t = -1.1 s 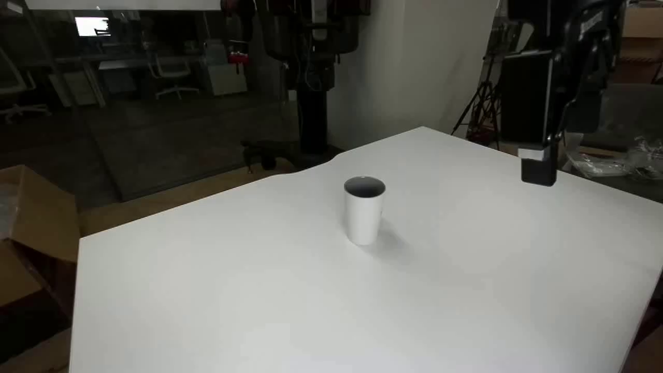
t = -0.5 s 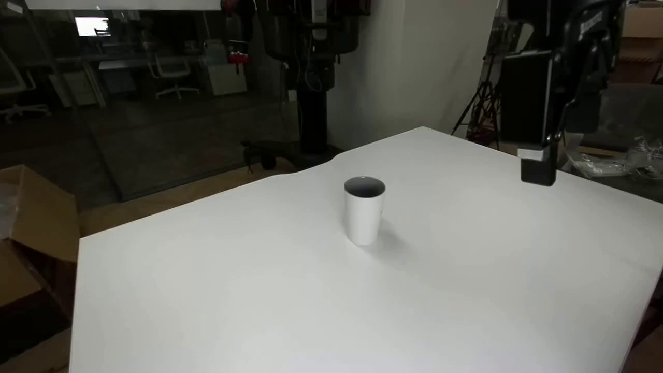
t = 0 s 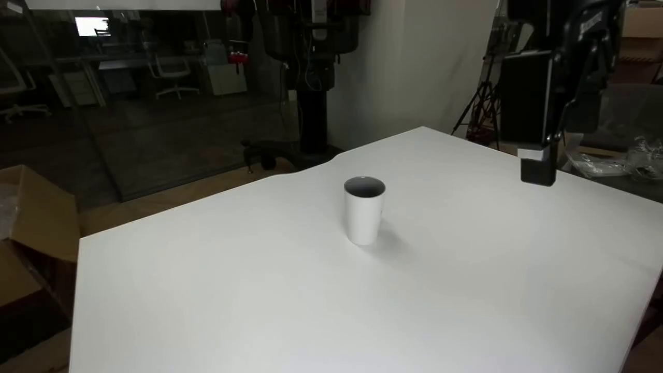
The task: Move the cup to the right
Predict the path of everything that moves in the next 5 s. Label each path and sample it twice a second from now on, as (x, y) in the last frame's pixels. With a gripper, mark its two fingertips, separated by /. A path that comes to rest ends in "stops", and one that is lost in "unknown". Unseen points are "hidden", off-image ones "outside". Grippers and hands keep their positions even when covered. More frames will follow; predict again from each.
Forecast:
gripper: (579, 134)/(539, 182) (538, 117)/(488, 153) (460, 112)/(410, 120) (450, 117)/(402, 123) (440, 137)/(395, 137) (425, 156)/(382, 158) (413, 169)/(372, 176) (407, 178)/(369, 185) (411, 185)/(374, 193) (412, 196)/(380, 204) (398, 202)/(384, 206)

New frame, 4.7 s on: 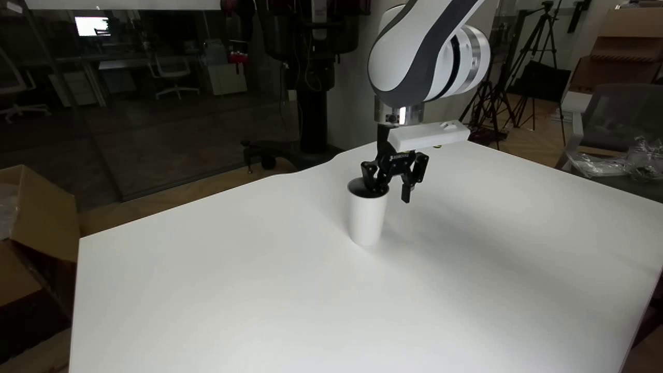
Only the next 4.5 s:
white cup: (367, 210) (370, 210) (368, 211) (379, 205) (391, 199) (432, 203) (460, 213) (471, 227) (475, 235) (474, 235)
gripper: (406, 200)/(383, 206) (390, 204)/(385, 205) (387, 204)/(383, 205) (390, 206)/(386, 207) (409, 197)/(405, 198) (456, 195)/(451, 194) (490, 217)/(485, 216) (498, 229)/(493, 228) (503, 239)/(497, 237) (505, 235)/(489, 231)

